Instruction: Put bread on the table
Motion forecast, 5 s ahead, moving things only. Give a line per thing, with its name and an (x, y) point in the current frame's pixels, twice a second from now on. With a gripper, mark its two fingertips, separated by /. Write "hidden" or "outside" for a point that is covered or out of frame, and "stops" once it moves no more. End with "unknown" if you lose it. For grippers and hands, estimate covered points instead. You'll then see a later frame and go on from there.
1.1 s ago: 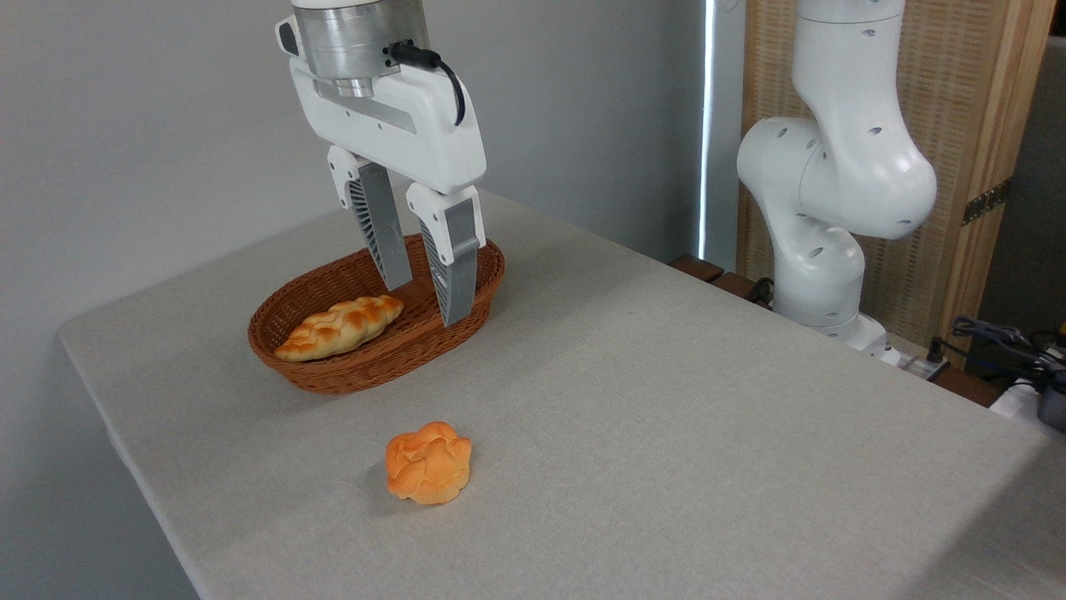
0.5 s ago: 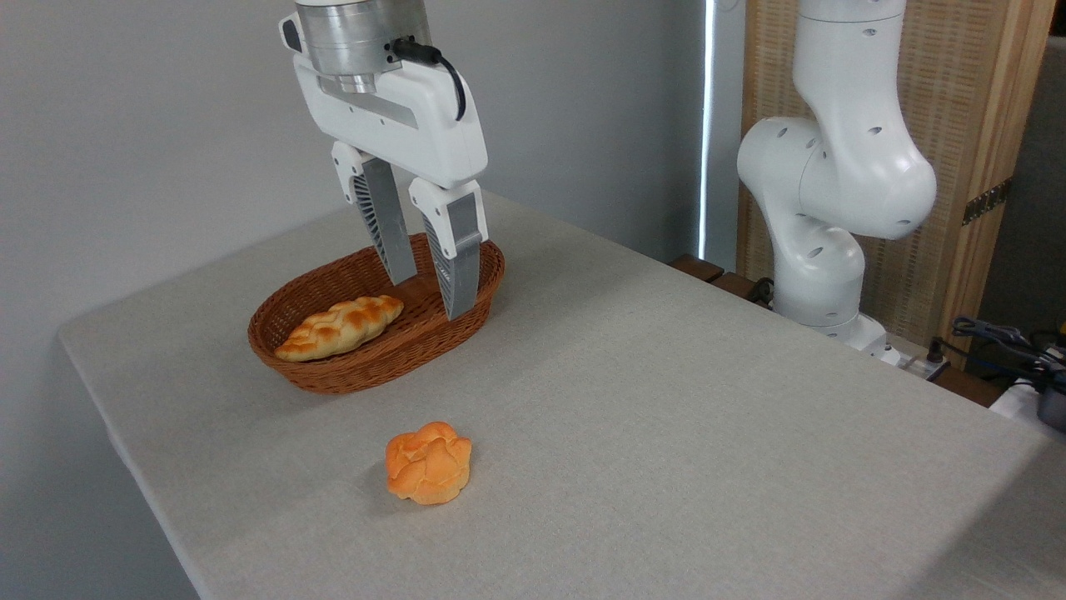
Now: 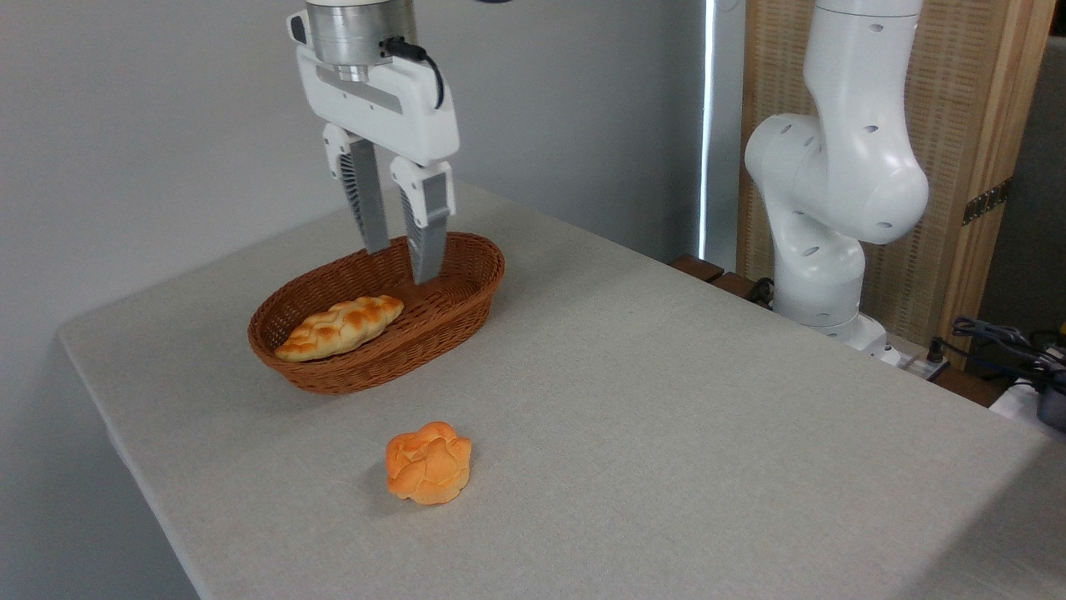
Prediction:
long braided bread loaf: (340, 328) (340, 328) (340, 328) (339, 329) (336, 330) (336, 330) (336, 330) (337, 323) (341, 298) (377, 270) (483, 286)
robot gripper: (376, 250)/(423, 282) (361, 267)/(402, 299) (345, 283)/(381, 317) (350, 308)/(381, 338) (343, 313)/(373, 345) (344, 317)/(367, 341) (344, 322)/(361, 337) (345, 312)/(359, 324) (346, 280)/(361, 291) (381, 248)/(396, 260) (485, 261)/(501, 275)

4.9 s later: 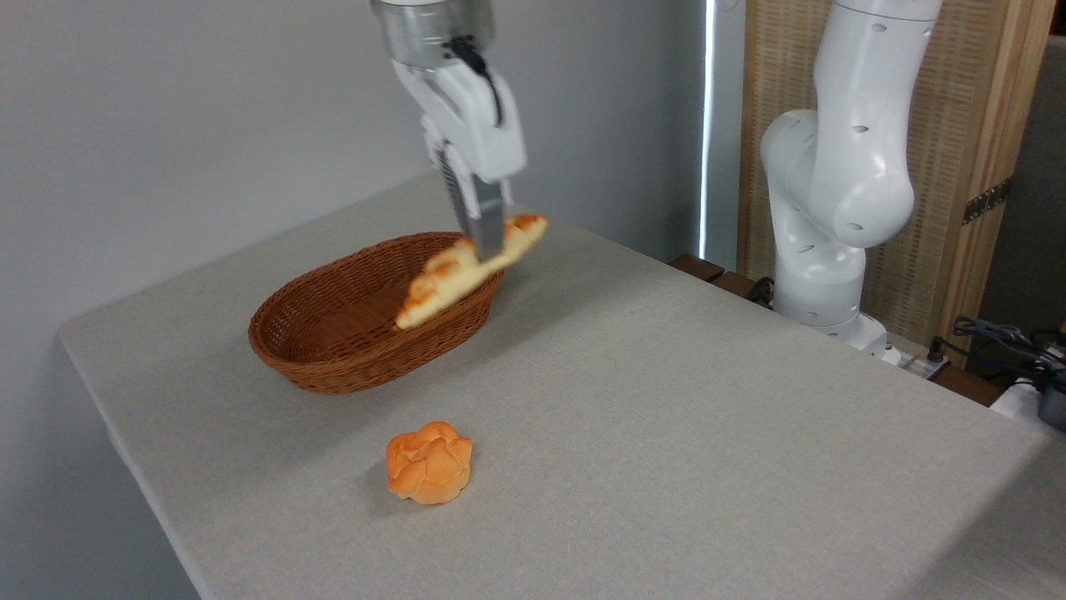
long braided bread loaf: (471, 270) (528, 348) (555, 423) (566, 435) (608, 492) stops
robot gripper: (473, 245)/(490, 258) (531, 327)/(548, 340) (556, 395)/(576, 412) (556, 395)/(590, 422) (555, 388)/(601, 430) (475, 336)/(529, 376) (395, 284)/(456, 323) (382, 276)/(444, 312) (396, 289)/(458, 324) (406, 300)/(470, 333) (408, 302)/(473, 335)

